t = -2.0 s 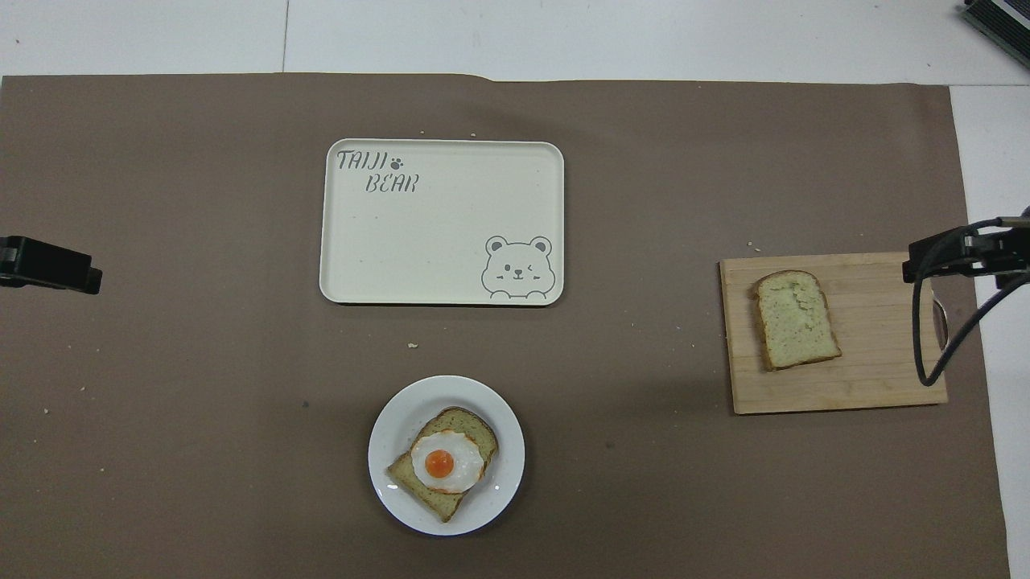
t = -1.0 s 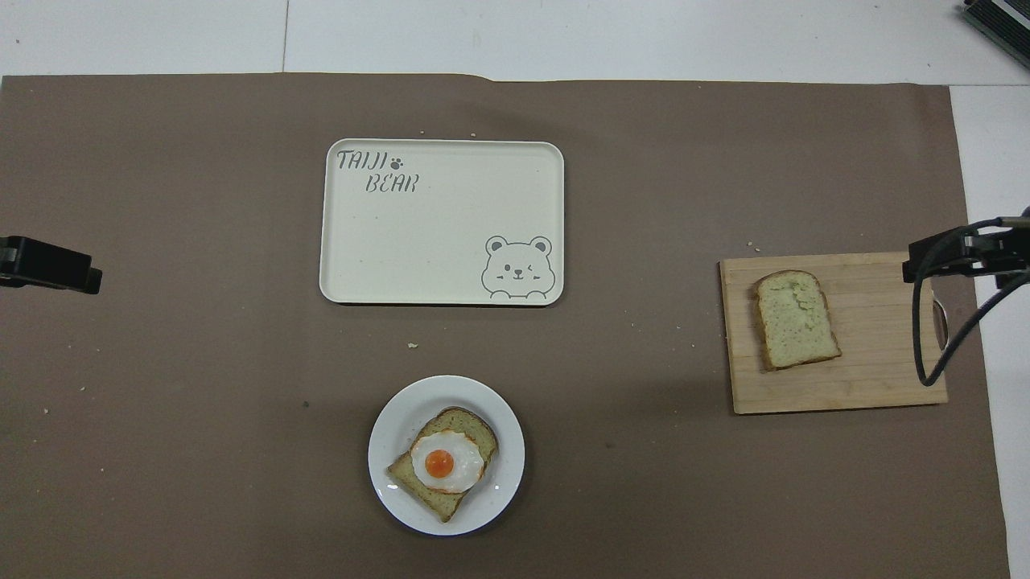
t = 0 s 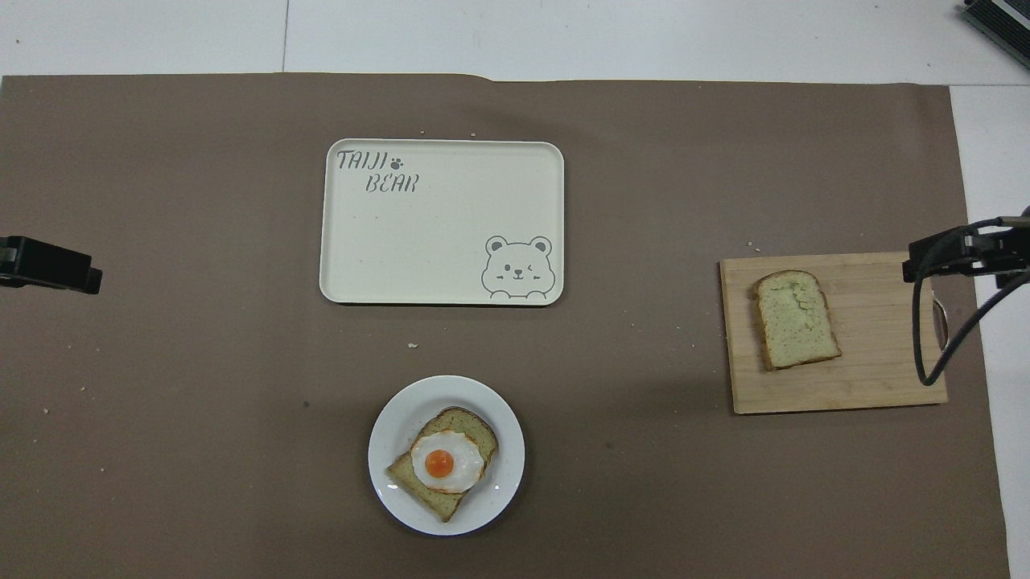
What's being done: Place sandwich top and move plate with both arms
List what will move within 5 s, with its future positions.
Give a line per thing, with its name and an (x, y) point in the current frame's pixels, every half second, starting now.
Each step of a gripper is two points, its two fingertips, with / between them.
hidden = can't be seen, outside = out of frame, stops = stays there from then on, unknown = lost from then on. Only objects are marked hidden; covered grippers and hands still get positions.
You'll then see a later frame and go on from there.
plain bread slice: (795, 318) (795, 318) (795, 318) (795, 318) (796, 318) (793, 317) (750, 317) (591, 357) (472, 420) (466, 448) (464, 458)
robot's left gripper: (76, 278)/outside (77, 279)/outside (84, 284)/outside (121, 306)/(37, 303) (117, 307)/(32, 303) (87, 284)/outside (85, 274)/outside stops
robot's right gripper: (998, 277)/(911, 271) (972, 275)/(893, 280) (877, 311)/(816, 318) (840, 329)/(806, 332) (822, 329)/(814, 330) (815, 325)/(810, 325) (719, 333)/(714, 334) (585, 376)/(579, 376) (502, 441)/(496, 440) (495, 478)/(489, 477) (496, 475)/(491, 475)

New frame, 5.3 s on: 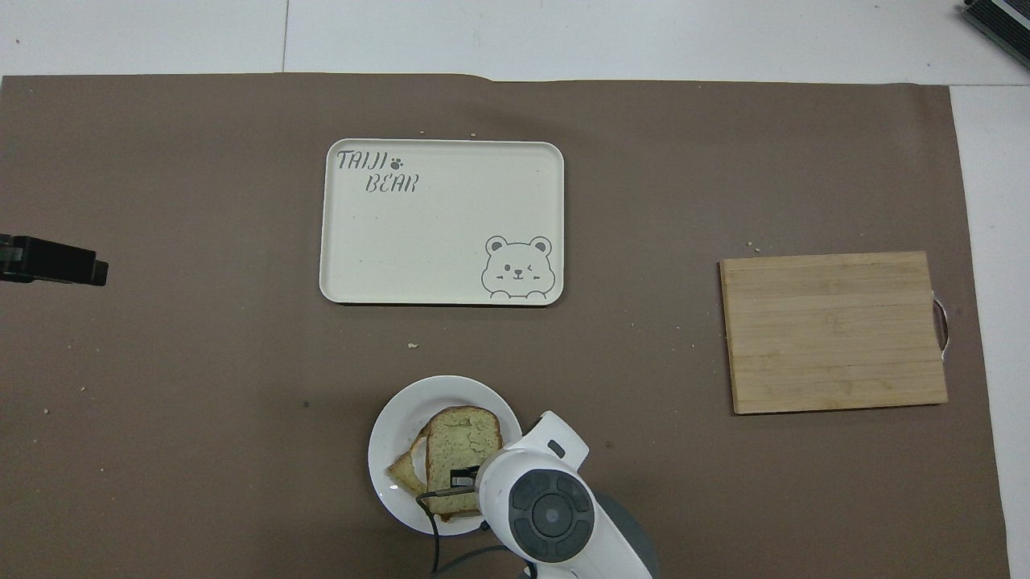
robot's left gripper: (84, 269)/outside (84, 269)/outside (85, 269)/outside (86, 270)/outside (142, 304)/(61, 291) (252, 393)/(195, 371) (318, 461)/(272, 443) (367, 460)/(331, 453) (376, 455)/(351, 454) (380, 453)/(358, 454) (390, 457)/(374, 458)
robot's right gripper: (494, 476)/(489, 477) (476, 477)/(470, 476) (508, 463)/(463, 452) (633, 367)/(567, 347) (810, 296)/(739, 292) (975, 281)/(891, 277) (993, 287)/(908, 280) stops

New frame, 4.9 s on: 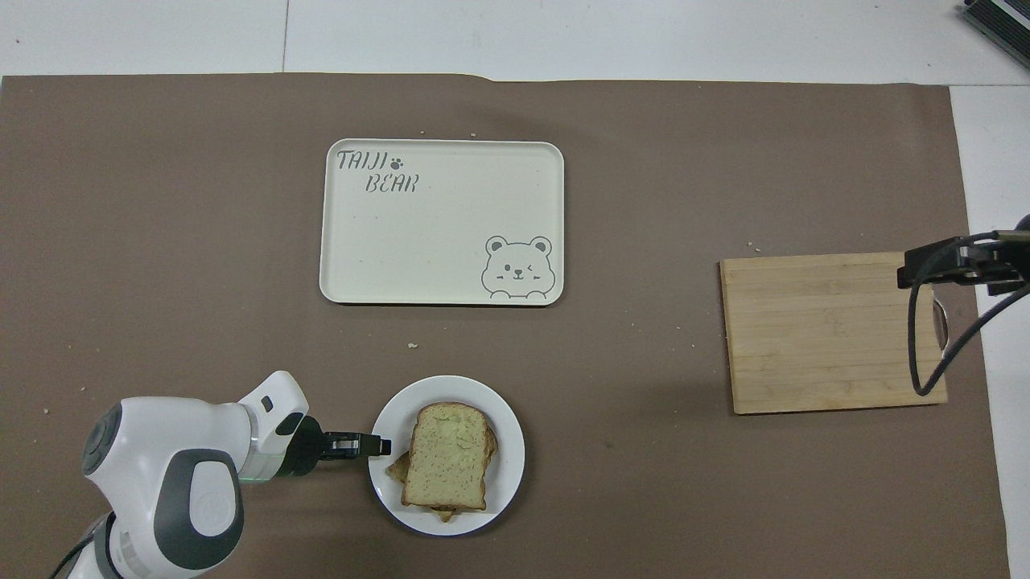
plain bread slice: (447, 457) (457, 455) (435, 430) (397, 315) (392, 275) (438, 196) (446, 196) stops
round white plate: (446, 455) (455, 453) (427, 432) (390, 318) (385, 278) (432, 199) (439, 200) stops
toasted bread slice: (443, 463) (452, 461) (424, 440) (388, 328) (384, 289) (435, 209) (441, 210) stops
robot's left gripper: (390, 455)/(371, 457) (386, 458)/(381, 458) (353, 432)/(350, 432) (304, 333)/(303, 334) (310, 241)/(310, 242) (374, 218)/(372, 220) (379, 218)/(377, 220) (354, 197)/(332, 207) (241, 180)/(179, 171) (112, 207)/(24, 182) (49, 283)/outside

